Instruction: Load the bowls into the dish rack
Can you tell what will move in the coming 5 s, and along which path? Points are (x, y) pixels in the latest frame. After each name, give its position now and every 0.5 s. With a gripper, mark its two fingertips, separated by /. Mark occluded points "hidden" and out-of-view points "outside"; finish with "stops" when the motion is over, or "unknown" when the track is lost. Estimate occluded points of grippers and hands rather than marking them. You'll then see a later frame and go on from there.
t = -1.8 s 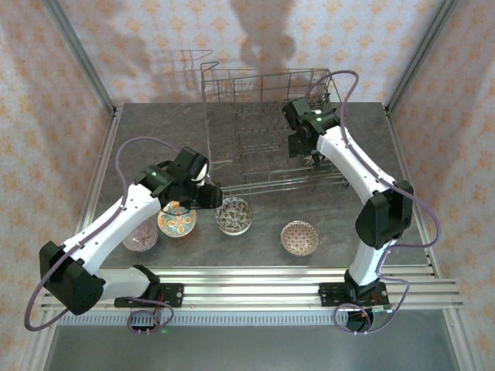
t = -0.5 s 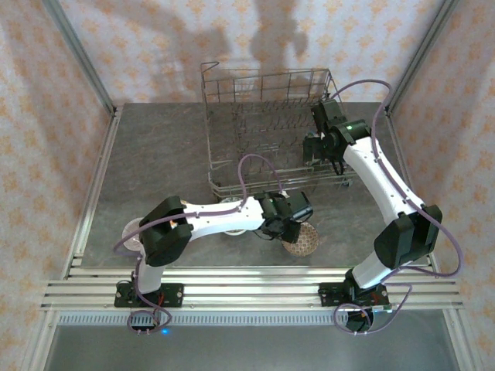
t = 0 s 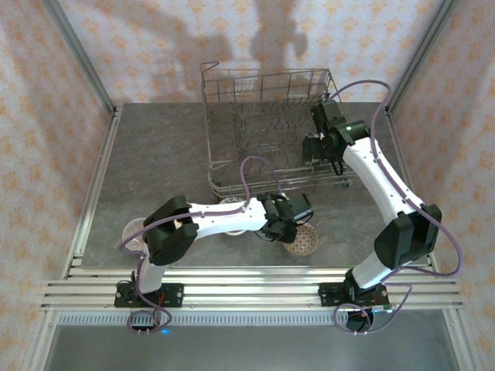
brown lattice-patterned bowl: (299, 238) (298, 232) (296, 225) (289, 205) (276, 165) (269, 148) (269, 146) (269, 145) (272, 145) (285, 134) (307, 128)
robot's left gripper: (279, 233)/(288, 235) (286, 234)/(287, 234) (279, 223)/(280, 224) (275, 204)/(276, 204) (255, 163)/(257, 163) (250, 146)/(251, 146) (250, 145)/(251, 145) (249, 145)/(250, 145) (249, 141)/(261, 141) (220, 133)/(238, 131) (183, 165)/(200, 161)
robot's right gripper: (312, 154)/(342, 153) (312, 155)/(341, 154) (313, 155)/(342, 154) (315, 153)/(340, 153) (308, 138)/(328, 139) (286, 146)/(300, 144) (285, 147)/(293, 147) (286, 146)/(287, 146) (292, 146)/(292, 146) (305, 136)/(305, 136) (325, 126)/(325, 126)

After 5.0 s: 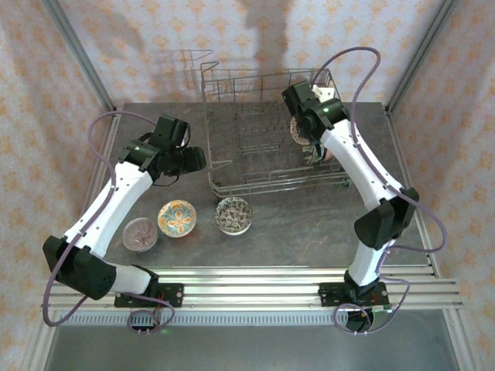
brown lattice-patterned bowl: (307, 128) (313, 124) (314, 125) (311, 128) (309, 130) (310, 128) (310, 129) (305, 134) (303, 144) (305, 146) (306, 149)
robot's left gripper: (183, 165)/(200, 160) (177, 169)/(193, 163) (178, 177)/(194, 172) (177, 182)/(192, 177) (178, 183)/(193, 178) (178, 184)/(193, 179) (178, 184)/(193, 179) (178, 184)/(193, 179) (178, 184)/(193, 179) (177, 188)/(192, 182) (177, 189)/(191, 183)
robot's right gripper: (324, 126)/(324, 126) (322, 121)/(322, 121) (321, 123)/(321, 123) (311, 127)/(311, 127) (309, 125)/(309, 125) (311, 124)/(311, 124) (309, 124)/(309, 124) (303, 129)/(303, 129) (298, 139)/(301, 136) (300, 143)/(305, 138) (296, 143)/(308, 134)

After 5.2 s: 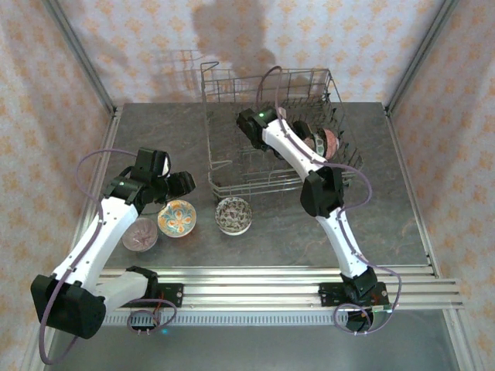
orange and blue floral bowl: (177, 218) (177, 218) (177, 218) (177, 218) (177, 218) (177, 218) (184, 219) (186, 219) stops
robot's left gripper: (176, 190)/(191, 184) (165, 188)/(181, 182) (155, 216)/(171, 209) (152, 220)/(168, 215) (155, 217)/(170, 213) (158, 217)/(170, 214) (164, 221)/(172, 218) (161, 224)/(173, 221) (166, 223)/(172, 222) (170, 221)/(171, 221) (170, 219)/(170, 219)
robot's right gripper: (292, 143)/(308, 133) (285, 142)/(306, 132) (286, 156)/(311, 149) (288, 162)/(313, 158) stops

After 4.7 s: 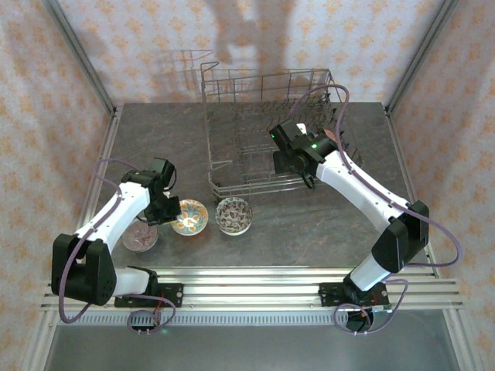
orange and blue floral bowl: (189, 217) (188, 215) (186, 202) (184, 182) (182, 162) (190, 153) (201, 146) (208, 144) (224, 142) (257, 132) (289, 121)
robot's left gripper: (170, 221)/(171, 220) (170, 218)/(170, 218) (171, 212)/(171, 212) (166, 196)/(166, 196) (161, 168)/(161, 168) (175, 154)/(175, 154) (185, 149)/(185, 149) (188, 149)/(188, 149) (193, 146)/(205, 141) (192, 137)/(211, 131) (184, 141)/(202, 136)
robot's right gripper: (284, 163)/(309, 159) (284, 162)/(310, 158) (284, 162)/(310, 157) (274, 159)/(299, 154) (243, 150)/(264, 145) (222, 142)/(240, 137) (219, 146)/(230, 144) (224, 144)/(224, 144) (241, 144)/(241, 144) (277, 126)/(277, 126) (308, 117)/(308, 117)

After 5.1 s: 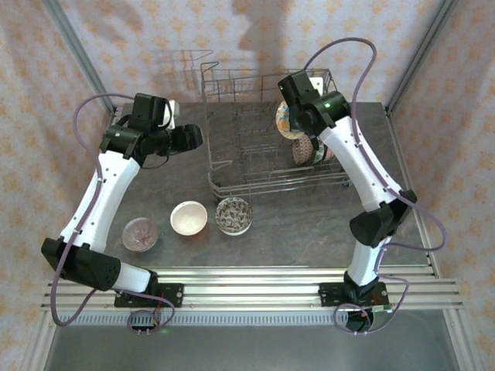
orange and blue floral bowl: (295, 119) hidden (290, 122) (287, 123) (291, 121) (295, 126) (298, 132) (296, 135) (291, 136) (290, 138) (285, 147)
robot's left gripper: (181, 143)/(198, 138) (158, 153)/(175, 146) (169, 172)/(184, 167) (188, 181)/(203, 177) (197, 187)/(212, 184) (203, 190)/(218, 188) (187, 180)/(202, 176) (185, 179)/(200, 175) stops
robot's right gripper: (311, 117)/(311, 117) (302, 117)/(302, 117) (298, 124)/(298, 124) (296, 124)/(296, 124) (298, 122)/(298, 122) (301, 127)/(301, 127) (302, 132)/(302, 132) (301, 134)/(301, 134) (295, 135)/(295, 135) (294, 139)/(295, 139) (287, 148)/(295, 146)

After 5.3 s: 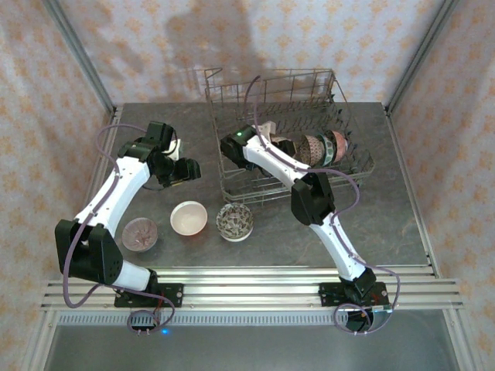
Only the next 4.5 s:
plain white bowl: (189, 218) (189, 218) (189, 218) (189, 218) (189, 218) (189, 215) (186, 196) (181, 152) (213, 118) (228, 111)
robot's left gripper: (181, 180)/(197, 176) (179, 181)/(195, 176) (171, 187)/(187, 181) (160, 212)/(177, 206) (163, 221)/(178, 216) (171, 222)/(176, 220) (171, 212)/(171, 212) (165, 162)/(165, 162) (195, 125)/(195, 124) (209, 115)/(209, 115)
robot's right gripper: (284, 152)/(294, 148) (283, 153)/(299, 146) (280, 145)/(305, 137) (279, 142)/(307, 134) (279, 144)/(306, 136) (279, 146)/(307, 138) (282, 145)/(310, 137) (270, 124)/(296, 118) (247, 114)/(264, 111) (247, 121)/(257, 119)

